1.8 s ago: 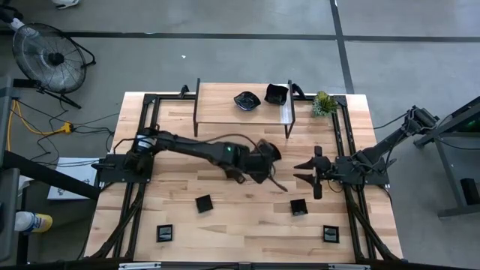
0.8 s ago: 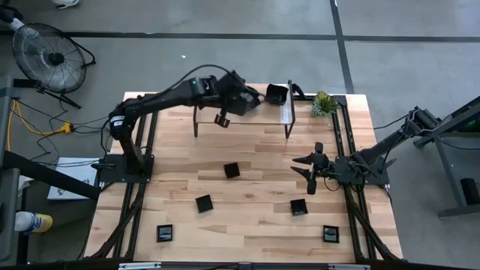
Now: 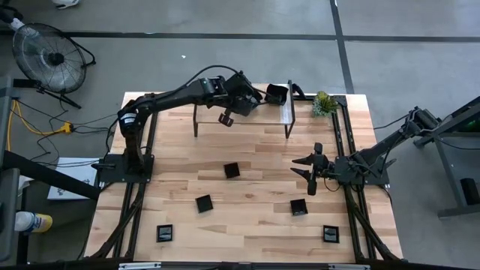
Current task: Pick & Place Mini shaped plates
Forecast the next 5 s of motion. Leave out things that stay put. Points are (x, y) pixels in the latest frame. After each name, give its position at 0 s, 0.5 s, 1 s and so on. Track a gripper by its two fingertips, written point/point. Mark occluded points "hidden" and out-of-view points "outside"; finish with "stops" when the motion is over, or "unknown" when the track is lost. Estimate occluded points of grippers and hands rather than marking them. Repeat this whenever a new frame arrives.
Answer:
robot's left gripper: (243, 104)/(243, 104) (242, 105)/(242, 105) (243, 105)/(243, 105) (244, 105)/(243, 107) (240, 109)/(239, 111) (244, 133)/(242, 135) (236, 148)/(235, 150) (227, 166)/(227, 168) (219, 173)/(217, 174) (223, 172)/(222, 173) (224, 172)/(221, 173)

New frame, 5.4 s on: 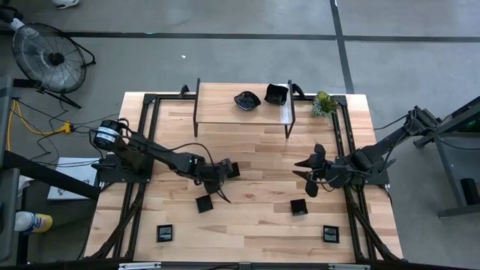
black square mini plate: (232, 170) (232, 170) (231, 170) (231, 169) (231, 166) (229, 153) (225, 133) (221, 113) (221, 102) stops
robot's left gripper: (225, 172)/(221, 173) (228, 171)/(224, 172) (226, 171)/(225, 172) (226, 170)/(226, 170) (228, 170)/(228, 170) (224, 155)/(224, 155) (223, 125)/(223, 125) (217, 105)/(217, 105) stops

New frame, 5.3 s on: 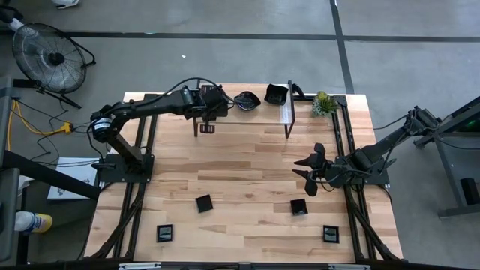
robot's left gripper: (215, 107)/(215, 110) (212, 101)/(212, 109) (192, 136)/(191, 144) (176, 192)/(174, 200) (165, 221)/(164, 229) (170, 236)/(168, 244) (167, 241)/(167, 250) (165, 240)/(165, 248) (164, 233)/(164, 241) (164, 234)/(164, 241) (164, 237)/(164, 239)

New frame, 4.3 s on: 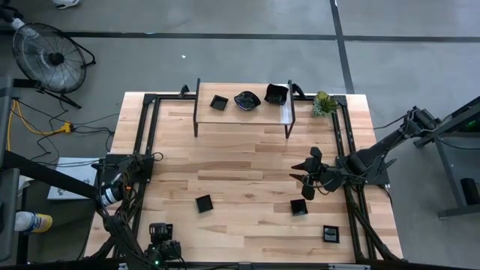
black square mini plate: (164, 233) (164, 233) (165, 232) (171, 229) (190, 215) (215, 193) (230, 162) (235, 135) (228, 117) (221, 99) (220, 99)
robot's left gripper: (165, 234)/(165, 242) (165, 237)/(165, 241) (164, 237)/(164, 237) (167, 237)/(167, 237) (185, 224)/(185, 224) (213, 199)/(213, 199) (230, 168)/(230, 168) (237, 142)/(237, 142) (226, 117)/(226, 117) (216, 104)/(216, 104) (213, 104)/(213, 104)

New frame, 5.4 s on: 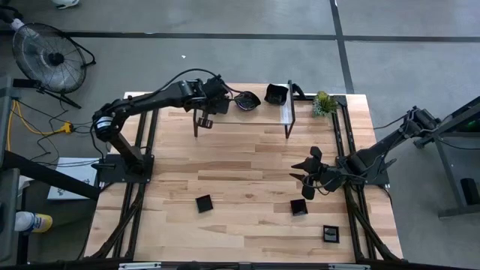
robot's left gripper: (217, 105)/(217, 105) (217, 105)/(217, 105) (216, 106)/(216, 106) (216, 106)/(216, 106) (216, 106)/(215, 108) (217, 102)/(216, 105) (216, 109)/(215, 112) (208, 149)/(205, 157) (200, 189)/(200, 198) (205, 213)/(205, 222) (206, 212)/(207, 220)

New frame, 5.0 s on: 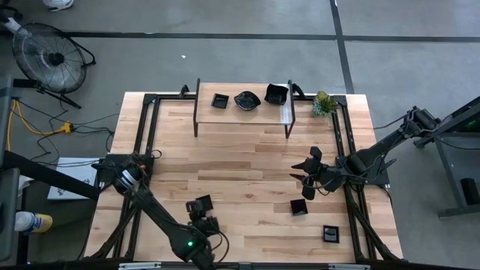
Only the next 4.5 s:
robot's left gripper: (206, 212)/(207, 220) (204, 208)/(206, 215) (203, 205)/(205, 213) (204, 205)/(205, 211) (203, 207)/(204, 211) (203, 208)/(203, 212) (202, 208)/(203, 212) (203, 209)/(203, 211) (204, 209)/(204, 210) (206, 208)/(206, 208)

